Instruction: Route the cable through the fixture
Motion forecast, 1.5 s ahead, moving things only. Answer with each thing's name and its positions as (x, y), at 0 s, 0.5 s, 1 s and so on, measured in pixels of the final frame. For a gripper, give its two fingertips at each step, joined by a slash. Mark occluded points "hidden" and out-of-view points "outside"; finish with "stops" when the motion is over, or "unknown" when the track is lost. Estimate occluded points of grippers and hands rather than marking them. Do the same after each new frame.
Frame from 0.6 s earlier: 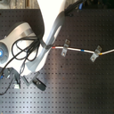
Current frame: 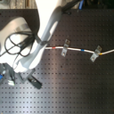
robot gripper: (27, 48)/(28, 50) (24, 49)/(25, 51) (25, 50)/(24, 52) (25, 51)/(24, 52)

